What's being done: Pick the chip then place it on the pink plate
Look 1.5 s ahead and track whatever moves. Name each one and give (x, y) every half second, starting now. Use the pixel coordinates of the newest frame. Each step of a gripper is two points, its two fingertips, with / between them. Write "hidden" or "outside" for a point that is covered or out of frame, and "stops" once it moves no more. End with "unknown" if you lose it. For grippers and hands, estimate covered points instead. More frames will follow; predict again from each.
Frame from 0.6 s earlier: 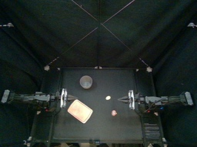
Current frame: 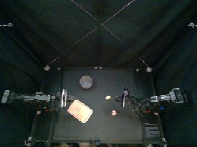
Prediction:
right gripper: (111, 100)/(111, 99) (109, 102)/(109, 100) (107, 102)/(107, 100) (106, 101)/(107, 98)

